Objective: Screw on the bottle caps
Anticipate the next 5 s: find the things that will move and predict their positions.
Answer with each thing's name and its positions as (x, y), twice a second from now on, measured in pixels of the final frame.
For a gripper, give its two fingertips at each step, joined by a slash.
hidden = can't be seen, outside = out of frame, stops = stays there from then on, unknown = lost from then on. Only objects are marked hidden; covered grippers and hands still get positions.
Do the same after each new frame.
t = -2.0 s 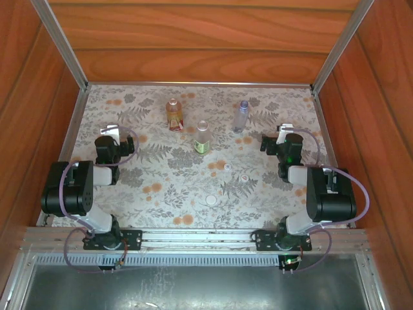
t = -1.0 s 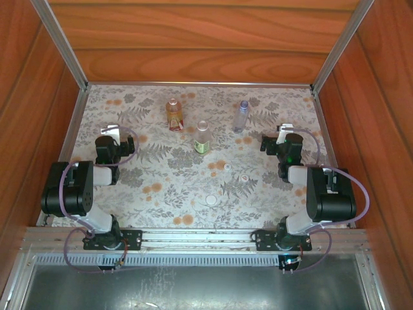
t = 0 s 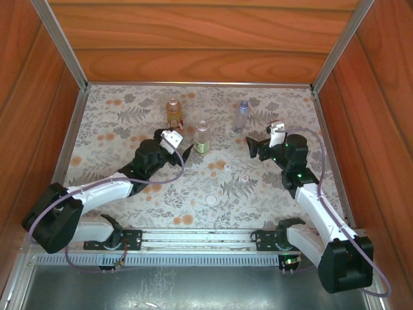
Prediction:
clear bottle with green label: (203, 138) (203, 138) (203, 138) (202, 141) (199, 148) (199, 156) stops
robot's left gripper: (173, 129)/(192, 144) (186, 134)/(203, 148) (196, 128)/(212, 142) (202, 131)/(211, 140) (196, 138)/(204, 148) (201, 148)/(205, 159) stops
robot's right gripper: (247, 138)/(268, 131) (243, 142)/(263, 135) (243, 142)/(263, 135) (243, 142)/(264, 136) (241, 148)/(262, 144) (225, 179)/(244, 170) (211, 202)/(227, 192) (206, 200)/(217, 193) (204, 200)/(215, 194) stops

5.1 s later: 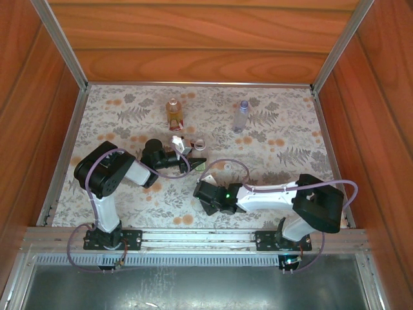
robot's right gripper: (205, 201)/(214, 197) (208, 187)/(217, 184) (211, 167)/(220, 163) (201, 145)/(210, 140) (196, 144)/(204, 138) (194, 144)/(202, 138) (193, 145)/(203, 138) (192, 141)/(205, 133) (199, 141)/(206, 137) (198, 141)/(203, 138) (202, 143)/(205, 142)

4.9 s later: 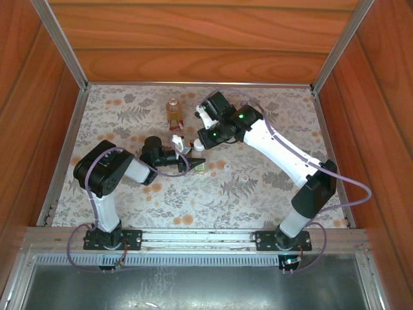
robot's right gripper: (202, 141)/(205, 140) (201, 148)/(208, 145) (198, 140)/(203, 138) (204, 150)/(208, 149) (199, 140)/(204, 138) (204, 150)/(208, 149) (199, 141)/(202, 140) (201, 154)/(204, 153) (199, 142)/(208, 139) (200, 142)/(203, 141) (201, 156)/(213, 146)

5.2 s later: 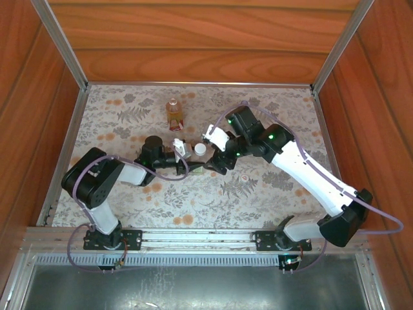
clear bottle with green label: (198, 160) (199, 164) (199, 164) (199, 164) (199, 163) (199, 161) (199, 161) (198, 161) (197, 161) (197, 152) (197, 152)
large white bottle cap: (200, 149) (203, 156) (205, 156) (206, 156) (209, 155) (211, 154) (211, 154) (211, 155) (211, 156) (211, 146) (210, 147)
robot's left gripper: (202, 152)/(204, 164) (204, 157)/(205, 169) (204, 158)/(205, 171) (204, 156)/(206, 172) (205, 156)/(206, 172) (205, 157)/(206, 170) (205, 157)/(206, 171) (205, 156)/(205, 170) (204, 156)/(205, 169) (201, 145)/(204, 158) (201, 145)/(203, 158)
robot's right gripper: (205, 167)/(213, 148) (205, 167)/(207, 148) (202, 162)/(203, 153) (203, 162)/(205, 153) (208, 160)/(209, 151) (207, 165)/(211, 146) (213, 164)/(214, 145) (212, 166)/(212, 150) (210, 162)/(211, 152) (207, 148)/(214, 143) (207, 147)/(222, 136)

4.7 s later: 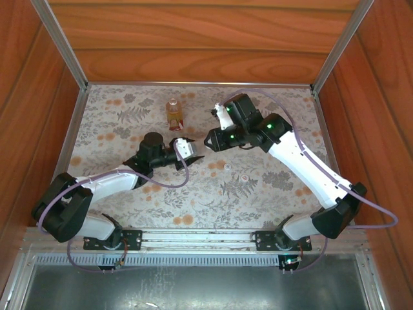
clear bottle with green label: (197, 149) (197, 154) (196, 156) (196, 157) (196, 157) (196, 157) (195, 150) (196, 149) (196, 152) stops
large white bottle cap: (211, 142) (210, 150) (209, 154) (209, 155) (209, 155) (209, 155) (209, 147) (209, 148) (209, 152) stops
robot's left gripper: (200, 142)/(204, 155) (200, 149)/(203, 162) (200, 149)/(202, 163) (200, 150)/(202, 164) (200, 151)/(202, 165) (201, 151)/(203, 165) (196, 143)/(200, 155) (196, 139)/(199, 151) (198, 146)/(201, 160) stops
robot's right gripper: (206, 142)/(215, 140) (213, 156)/(222, 136) (214, 163)/(214, 146) (210, 161)/(209, 147) (210, 161)/(209, 148) (209, 161)/(209, 150) (205, 151)/(210, 143) (202, 144)/(215, 138) (212, 166)/(212, 145) (210, 161)/(209, 149) (208, 157)/(211, 148)

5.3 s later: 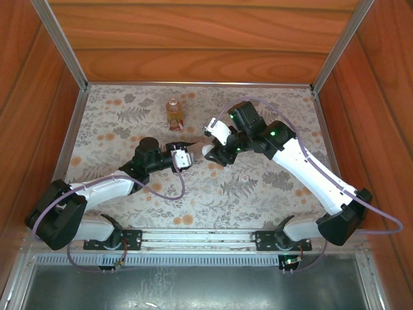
clear bottle with green label: (195, 152) (195, 142) (197, 138) (198, 139) (234, 136) (262, 121) (272, 110) stops
large white bottle cap: (208, 151) (206, 133) (208, 129) (209, 129) (239, 124) (268, 108) (278, 98) stops
robot's left gripper: (197, 144)/(200, 157) (198, 137)/(202, 150) (200, 136)/(205, 148) (200, 134)/(206, 151) (186, 128)/(200, 147) (182, 131)/(198, 148) (181, 129)/(198, 145) (169, 125)/(187, 138) (153, 120)/(174, 129) (163, 107)/(182, 116) (171, 104)/(186, 111)
robot's right gripper: (206, 158)/(213, 144) (200, 142)/(213, 130) (199, 135)/(209, 127) (202, 133)/(209, 128) (233, 127)/(242, 123) (265, 111)/(275, 110) (271, 101)/(280, 102) (267, 102)/(287, 102) (272, 94)/(296, 94) (263, 108)/(285, 107) (261, 111)/(282, 110)

